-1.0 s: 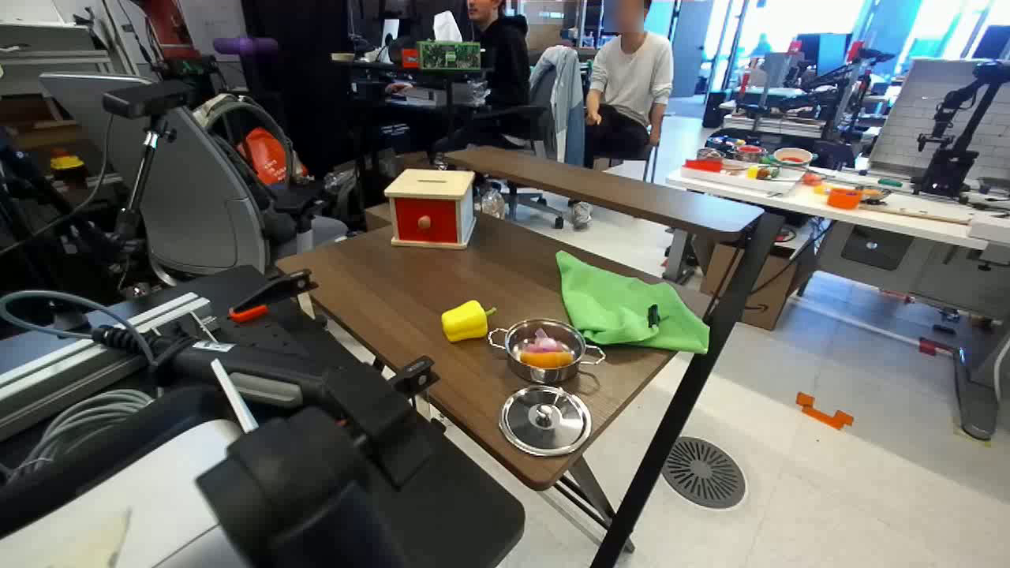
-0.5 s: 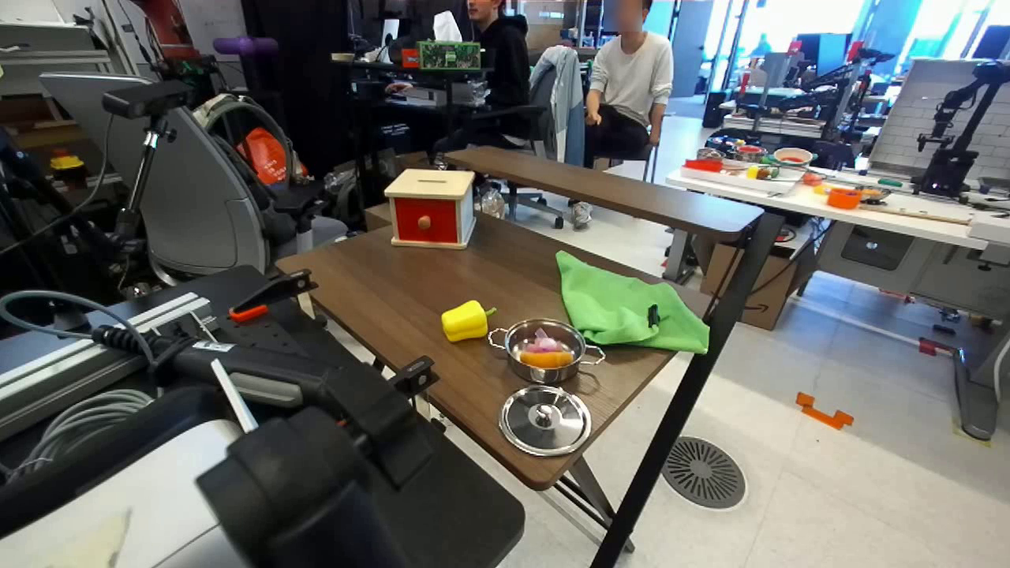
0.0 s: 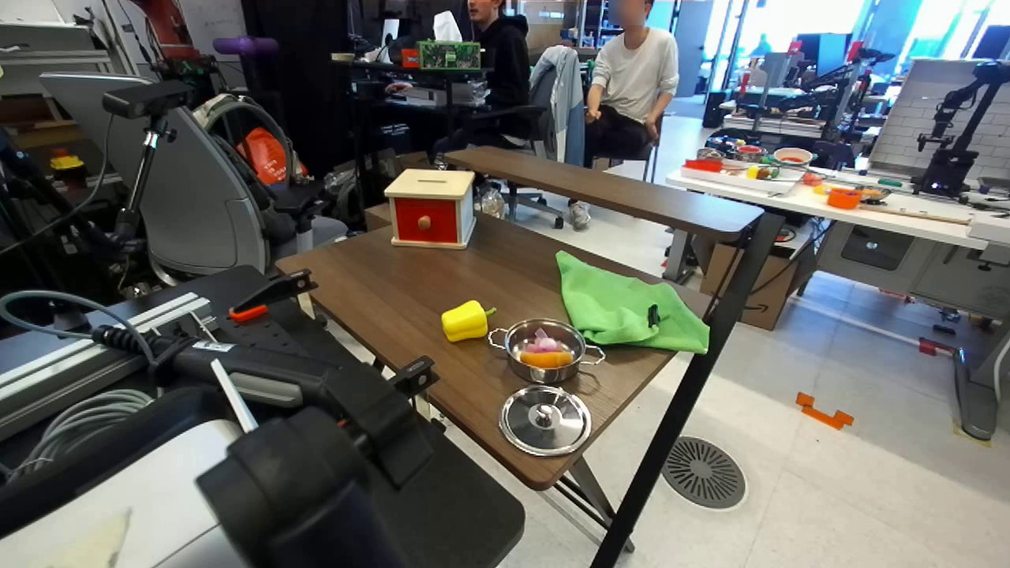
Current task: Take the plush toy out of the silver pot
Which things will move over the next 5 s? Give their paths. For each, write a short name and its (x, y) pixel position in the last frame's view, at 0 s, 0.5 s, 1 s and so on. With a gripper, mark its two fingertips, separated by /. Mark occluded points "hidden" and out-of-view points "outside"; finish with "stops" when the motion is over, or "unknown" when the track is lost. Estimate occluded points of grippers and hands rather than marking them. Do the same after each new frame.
pink and orange plush toy: (544, 350) (544, 350) (544, 350) (544, 350) (544, 350) (544, 350) (544, 350) (545, 351) (546, 336) (546, 296) (546, 256)
gripper: outside outside (459, 83)/(429, 76) (478, 224)/(454, 196) (507, 321)/(489, 280) (551, 365)/(532, 321) (562, 354)/(540, 317) (560, 357)/(540, 322) (552, 358)/(544, 343) (551, 349)/(549, 346) (550, 273)/(548, 271)

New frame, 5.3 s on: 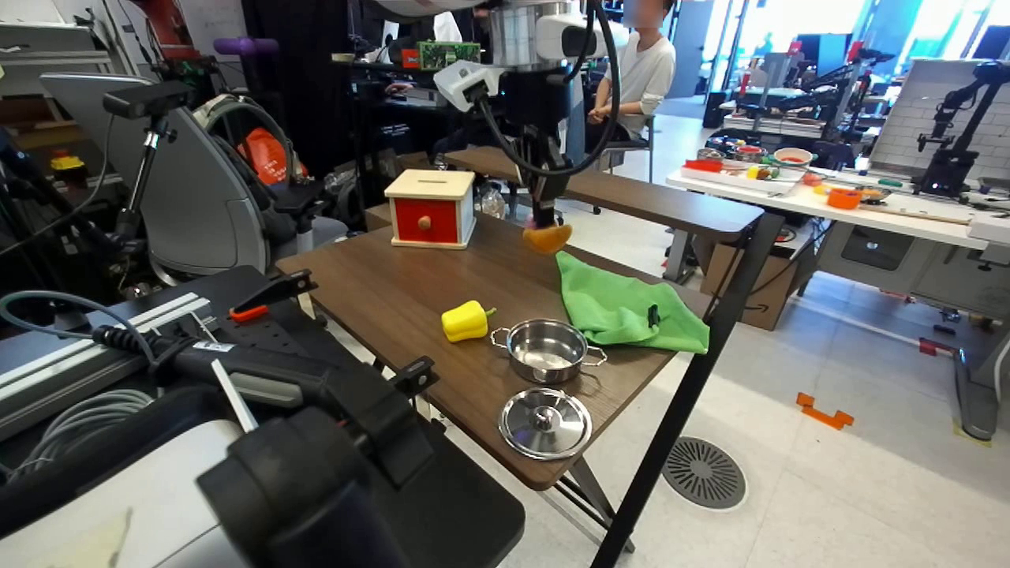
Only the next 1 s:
pink and orange plush toy: (546, 235) (529, 257) (511, 279)
gripper: (546, 227)/(544, 225) (523, 228)/(521, 226) (509, 272)/(507, 270)

